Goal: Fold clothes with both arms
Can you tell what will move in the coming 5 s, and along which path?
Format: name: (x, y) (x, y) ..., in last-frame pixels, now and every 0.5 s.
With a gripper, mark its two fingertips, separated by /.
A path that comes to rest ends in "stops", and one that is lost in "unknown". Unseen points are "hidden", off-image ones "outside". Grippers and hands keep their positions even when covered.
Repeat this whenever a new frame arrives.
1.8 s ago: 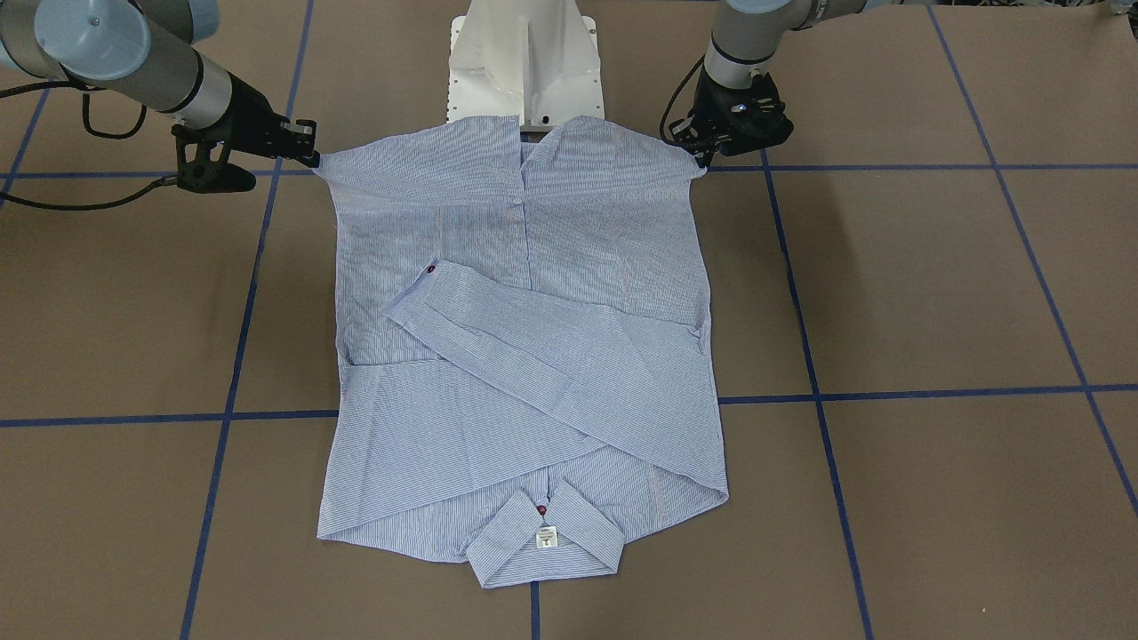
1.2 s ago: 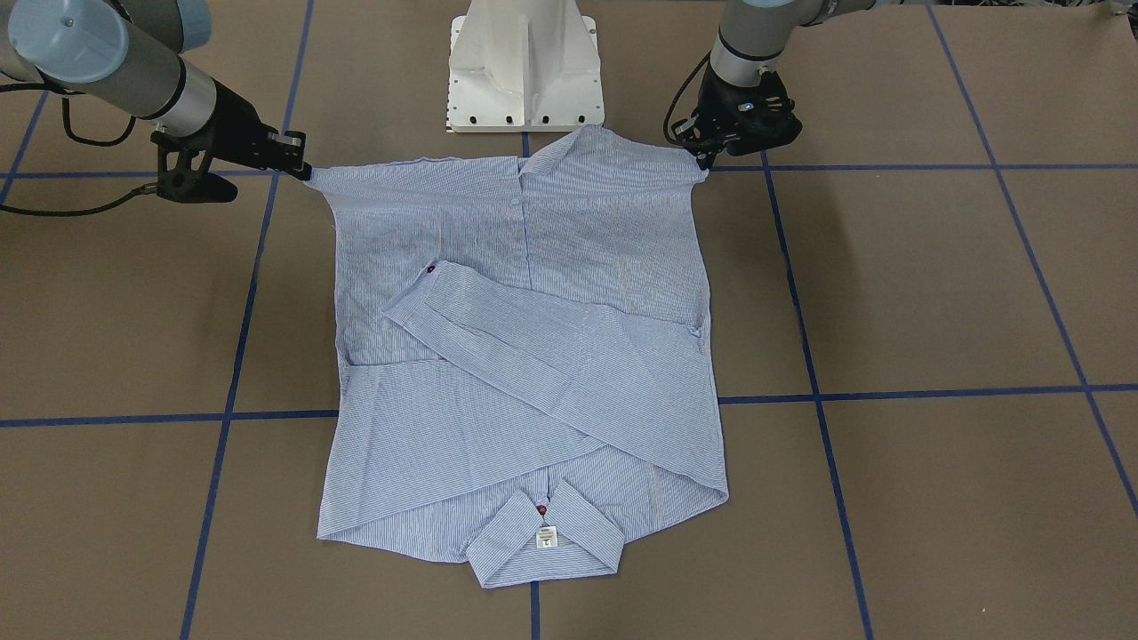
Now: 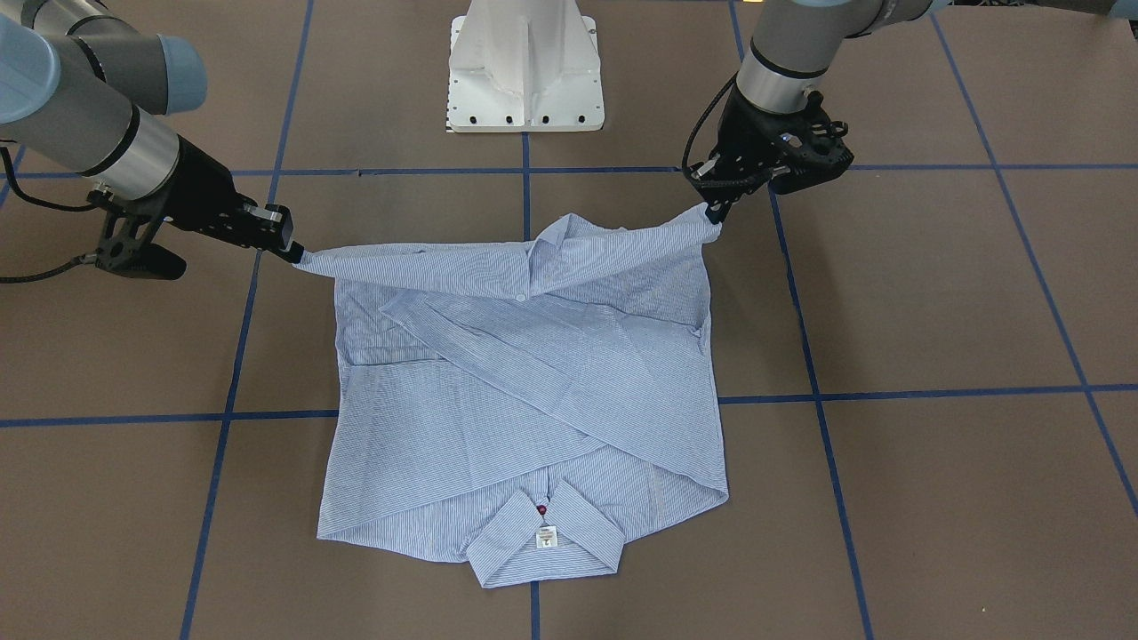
light blue striped shirt: (525, 395) (522, 406) (523, 414) (526, 418) stops
robot's left gripper: (714, 221)/(713, 221) (718, 288)/(717, 289) (738, 345)/(737, 345) (747, 385)/(747, 385) (773, 412)/(772, 412) (771, 419)/(770, 419) (769, 422)/(769, 422) (783, 414)/(753, 428) (799, 400)/(742, 426) (796, 394)/(739, 419) (794, 390)/(736, 415)
robot's right gripper: (300, 256)/(300, 256) (283, 322)/(283, 322) (281, 370)/(281, 369) (292, 399)/(292, 399) (282, 416)/(282, 416) (286, 425)/(286, 425) (286, 439)/(286, 439) (298, 451)/(270, 441) (333, 414)/(275, 400) (362, 326)/(307, 319) (368, 316)/(314, 309)

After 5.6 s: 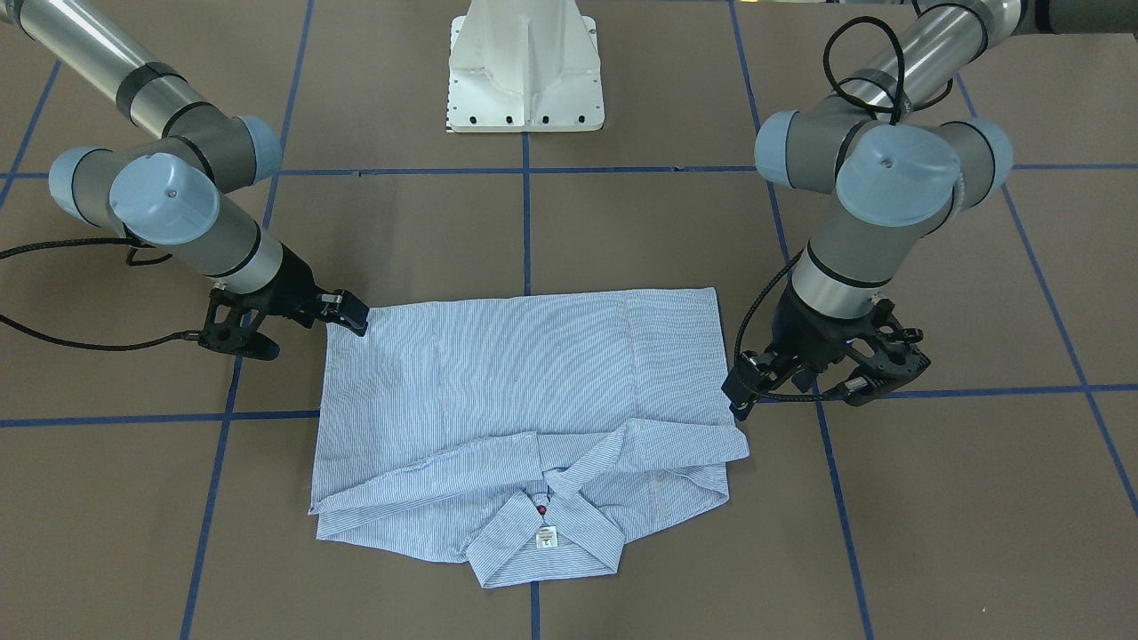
light blue striped shirt: (525, 425) (525, 425) (525, 425) (514, 410) (473, 356) (432, 302) (402, 261) stops
robot's left gripper: (796, 391)/(738, 415) (798, 391)/(740, 416) (795, 387)/(736, 411) (794, 387)/(736, 410) (796, 381)/(737, 406) (793, 373)/(734, 397) (784, 363)/(725, 386) (688, 272)/(631, 282) (601, 190)/(553, 198) (604, 213)/(560, 224) (624, 242)/(583, 256)
robot's right gripper: (364, 331)/(315, 324) (366, 329)/(332, 324) (364, 328)/(337, 324) (353, 322)/(352, 322) (329, 259)/(328, 259) (300, 149)/(299, 149) (324, 74)/(323, 74) (359, 117)/(326, 115) (338, 163)/(289, 169) (333, 173)/(283, 182) (332, 177)/(282, 186)

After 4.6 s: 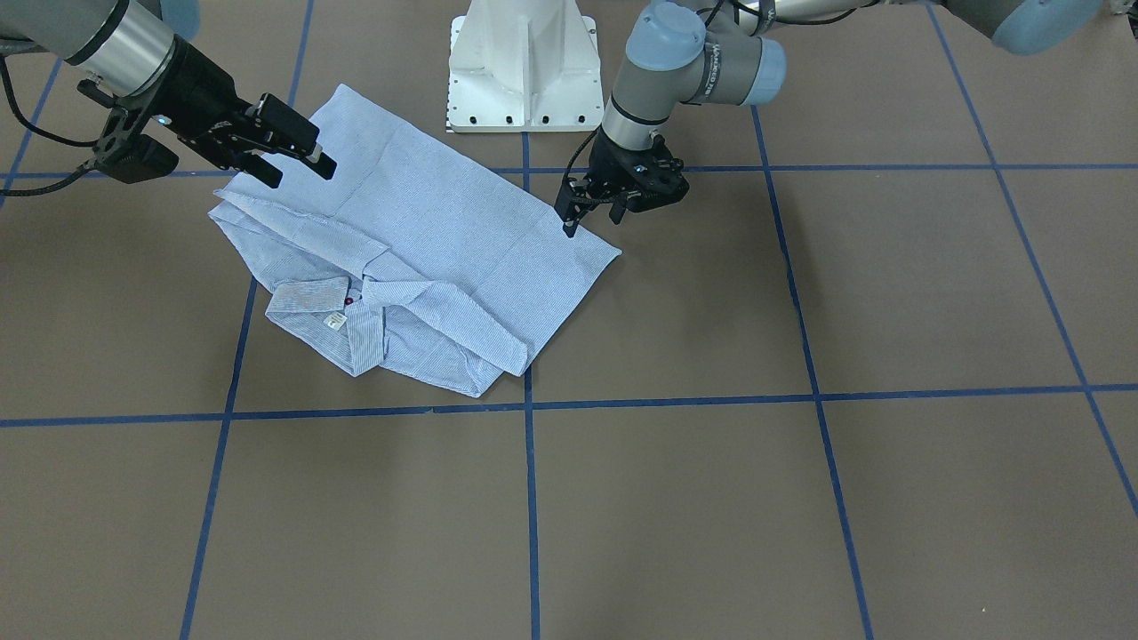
light blue striped shirt: (404, 258) (404, 258) (404, 258) (404, 258) (419, 270) (453, 297) (483, 335) (505, 375) stops
robot's left gripper: (611, 224)/(568, 235) (626, 246)/(585, 260) (620, 248)/(584, 260) (610, 254)/(585, 263) (597, 262)/(597, 262) (638, 338)/(638, 338) (627, 467)/(626, 468) (640, 518)/(638, 519) (672, 502)/(630, 515) (740, 402)/(680, 414) (776, 344)/(714, 352)
robot's right gripper: (333, 175)/(283, 184) (332, 178)/(282, 186) (329, 179)/(280, 188) (324, 184)/(275, 192) (319, 188)/(270, 194) (315, 190)/(265, 198) (307, 195)/(257, 205) (307, 203)/(257, 212) (346, 218)/(291, 230) (424, 250)/(358, 262) (493, 317)/(427, 330)

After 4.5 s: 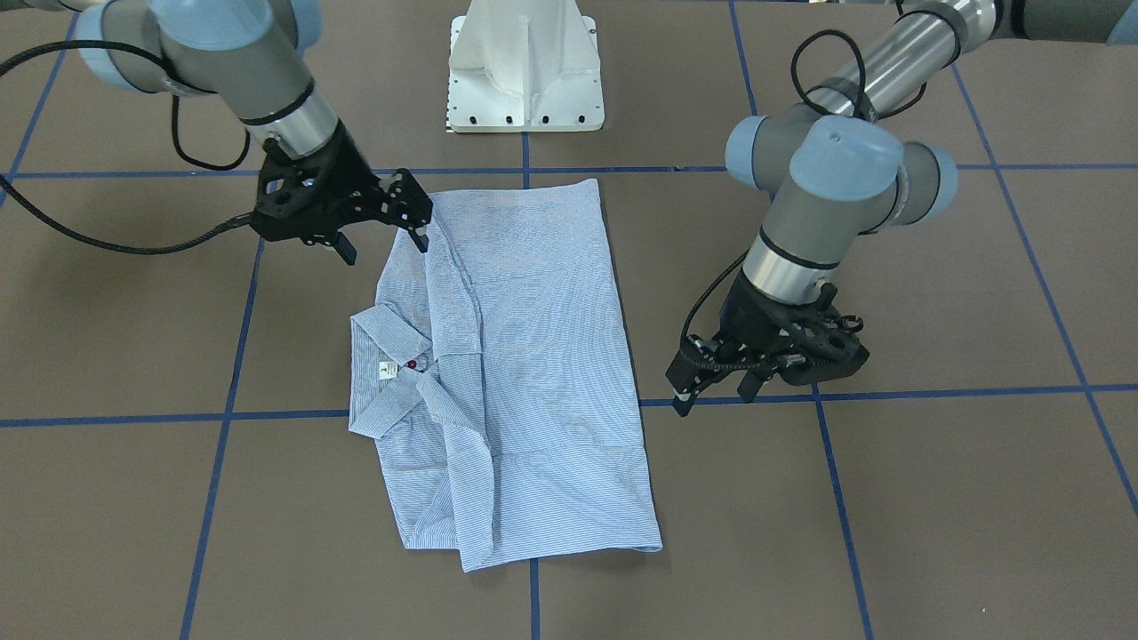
robot's left gripper: (741, 400)/(681, 411) (776, 343)/(714, 351) (775, 342)/(714, 350) (773, 341)/(711, 349) (770, 341)/(709, 348) (763, 338)/(702, 345) (749, 328)/(688, 335) (708, 305)/(648, 308) (625, 238)/(572, 241) (611, 209)/(563, 212) (611, 198)/(568, 201)
robot's right gripper: (426, 251)/(359, 263) (493, 318)/(428, 331) (495, 343)/(433, 359) (488, 344)/(428, 360) (470, 346)/(410, 363) (410, 362)/(346, 380) (326, 360)/(255, 383) (358, 312)/(288, 337) (369, 251)/(299, 272) (381, 225)/(315, 245) (387, 219)/(322, 239)

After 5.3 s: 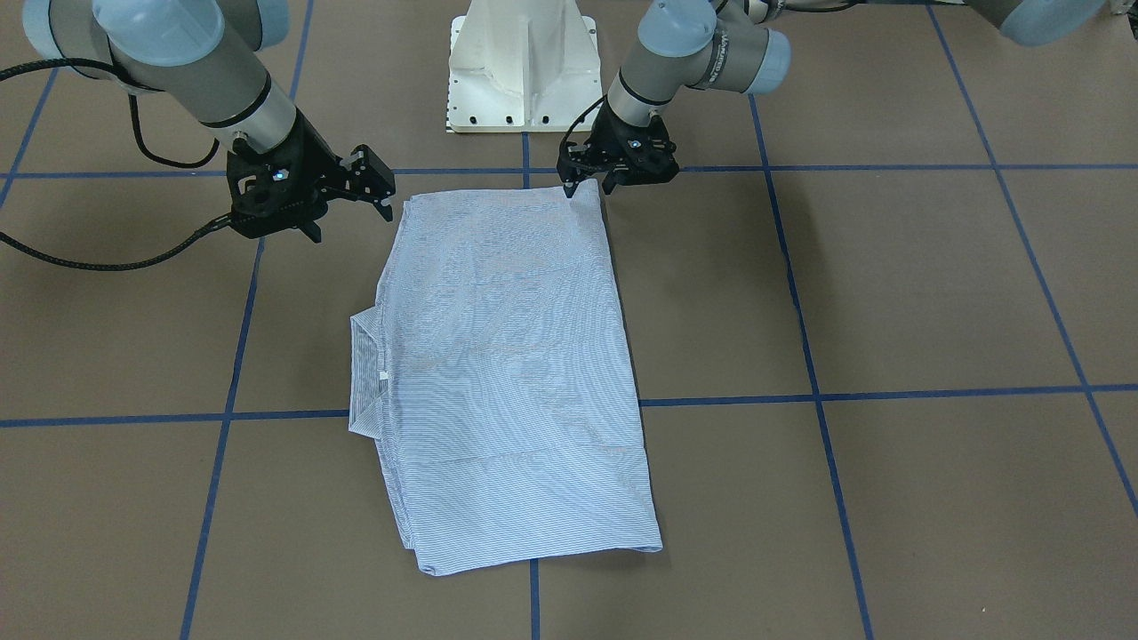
robot's left gripper: (604, 193)/(566, 196) (590, 188)/(565, 189) (587, 191)/(571, 192) (579, 194)/(578, 194) (584, 204)/(583, 204) stops
robot's right gripper: (389, 218)/(323, 238) (389, 216)/(323, 236) (389, 216)/(323, 236) (405, 208)/(341, 220) (457, 193)/(399, 189) (460, 188)/(410, 174) (451, 202)/(404, 181) (451, 206)/(405, 184) stops

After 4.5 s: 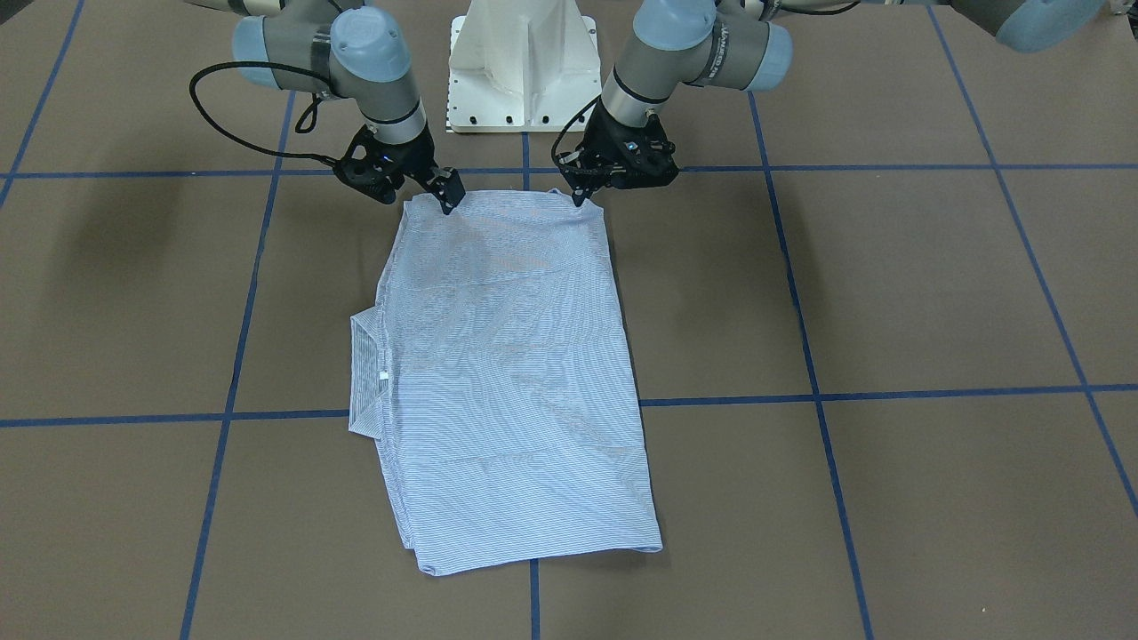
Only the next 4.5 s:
light blue striped shirt: (510, 382) (510, 384) (510, 385) (510, 385) (509, 376) (501, 332) (507, 256) (515, 191) (518, 214) (522, 238)
robot's left gripper: (577, 205)/(576, 205) (579, 206)/(578, 206) (581, 207)/(580, 207) (581, 207)/(580, 207) (580, 202)/(579, 202) (594, 165)/(593, 165) (605, 80)/(604, 80) (615, 18)/(615, 18) (616, 48)/(615, 48) (617, 149)/(617, 149)
robot's right gripper: (449, 211)/(403, 189) (447, 212)/(407, 192) (440, 211)/(421, 202) (433, 213)/(433, 212) (441, 201)/(439, 201) (447, 148)/(446, 148) (446, 78)/(446, 78) (440, 23)/(439, 22) (440, 78)/(439, 77) (439, 158)/(438, 157)

